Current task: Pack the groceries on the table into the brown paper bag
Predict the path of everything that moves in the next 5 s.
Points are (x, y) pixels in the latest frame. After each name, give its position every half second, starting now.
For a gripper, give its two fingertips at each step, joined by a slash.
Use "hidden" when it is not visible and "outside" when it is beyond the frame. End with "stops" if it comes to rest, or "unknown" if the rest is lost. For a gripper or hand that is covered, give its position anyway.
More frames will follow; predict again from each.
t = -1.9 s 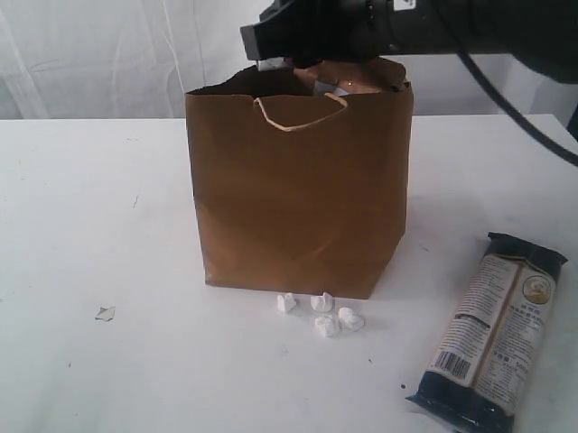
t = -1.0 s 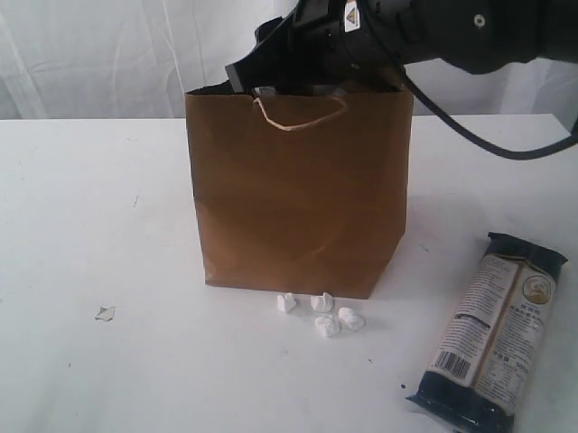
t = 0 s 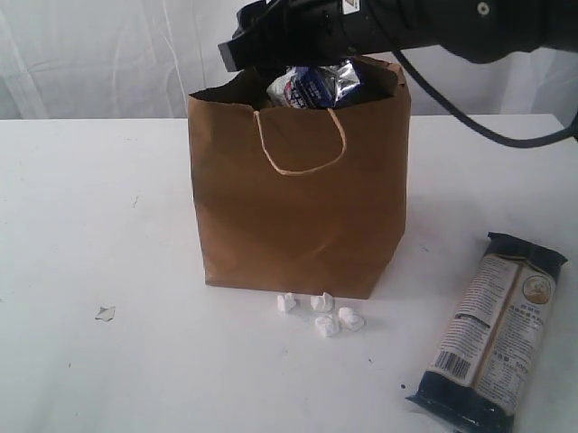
small white lump: (350, 318) (350, 318) (350, 318) (350, 318) (350, 318) (350, 318) hidden hidden hidden hidden (372, 216)
robot's right gripper: (241, 42)/(302, 16) (254, 25)/(316, 1) (347, 13)/outside (555, 43)/outside (565, 241)/outside (408, 334)/(454, 310) (360, 305)/(387, 278) (352, 329)/(377, 301) (344, 327)/(364, 305) (350, 312)/(354, 307) (367, 252)/(372, 249)

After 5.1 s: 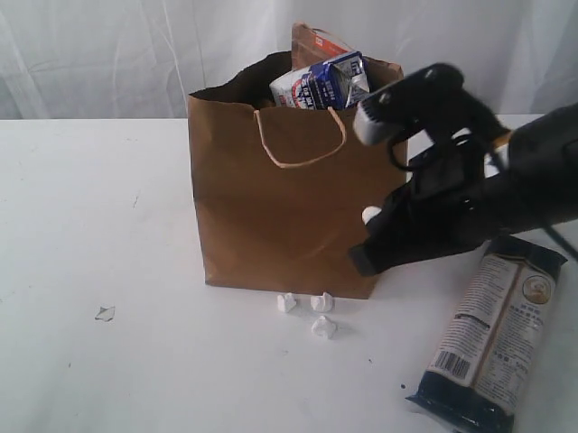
robot's right gripper: (375, 230)/(380, 227) (412, 63)/(418, 61) outside (376, 30)/(380, 29) (344, 54)/(382, 45) (418, 31)/(465, 15) (532, 261)/outside (324, 355)/(360, 332) (300, 341)/(335, 321) (307, 348)/(341, 328) (315, 338)/(324, 333)

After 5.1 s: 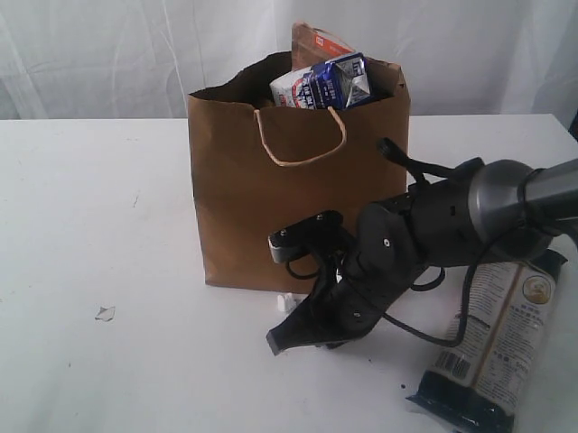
small white lump: hidden (322, 263) (369, 215) (327, 91) (265, 60) hidden hidden hidden hidden hidden hidden
robot's right gripper: (316, 336)/(321, 333) (328, 269)/(332, 267) (388, 242)/(393, 239) (324, 85)/(328, 83) (264, 70)/(267, 67) (262, 76)/(267, 72) (251, 79)/(287, 50) (428, 136)/(481, 104) (392, 329)/(434, 311) (308, 322)/(359, 310) (289, 320)/(338, 308)

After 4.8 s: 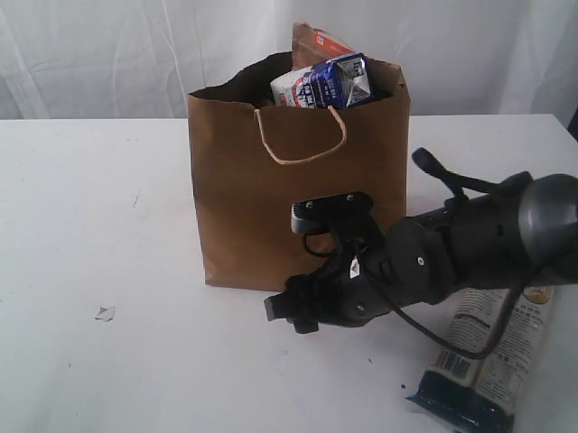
small white lump: hidden hidden hidden hidden hidden hidden hidden (341, 85) (269, 48) hidden hidden
robot's right gripper: (290, 313)/(339, 301) (289, 323)/(337, 311) (296, 313)/(340, 303) (304, 308)/(330, 301) (317, 306)/(318, 306) (344, 315)/(345, 315) (402, 259)/(403, 259) (328, 50)/(329, 50) (284, 51)/(285, 51) (268, 70)/(268, 69) (254, 76)/(272, 65)

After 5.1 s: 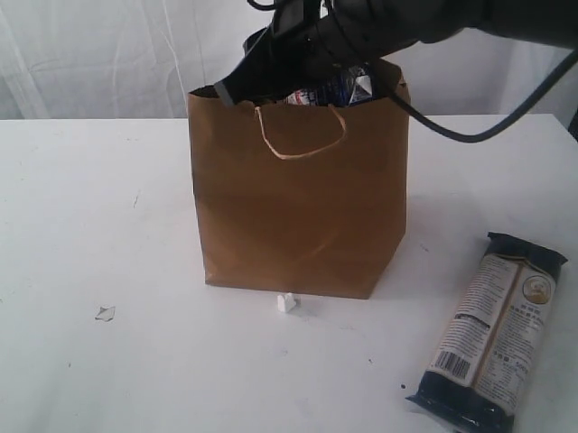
robot's right gripper: (246, 76)/(277, 57) (249, 60)/(286, 38) (291, 47)/(335, 24) (357, 74)/(406, 49) (404, 179)/(452, 156) (381, 289)/(422, 269) (279, 324)/(321, 306) (244, 333)/(296, 319) (258, 341)/(303, 313) (279, 337)/(330, 320) (295, 311)/(343, 296)

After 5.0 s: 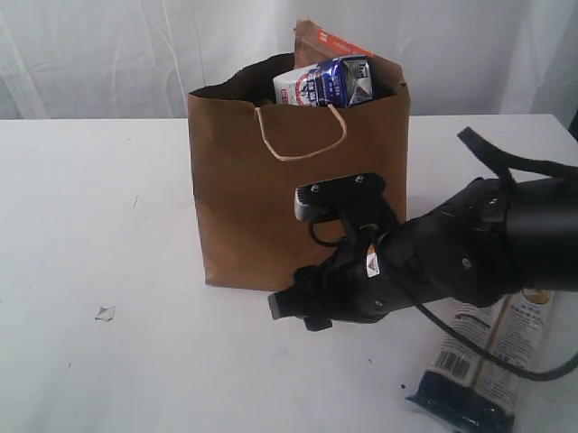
small white lump: hidden hidden hidden hidden hidden hidden hidden hidden hidden (386, 241) (338, 125)
robot's right gripper: (295, 307)/(344, 293) (278, 310)/(330, 293) (293, 291)/(345, 274) (295, 311)/(348, 295) (268, 318)/(317, 299) (262, 322)/(309, 301) (255, 322)/(301, 301) (291, 317)/(294, 316) (333, 296)/(335, 295) (398, 250)/(401, 249) (349, 111)/(352, 110)

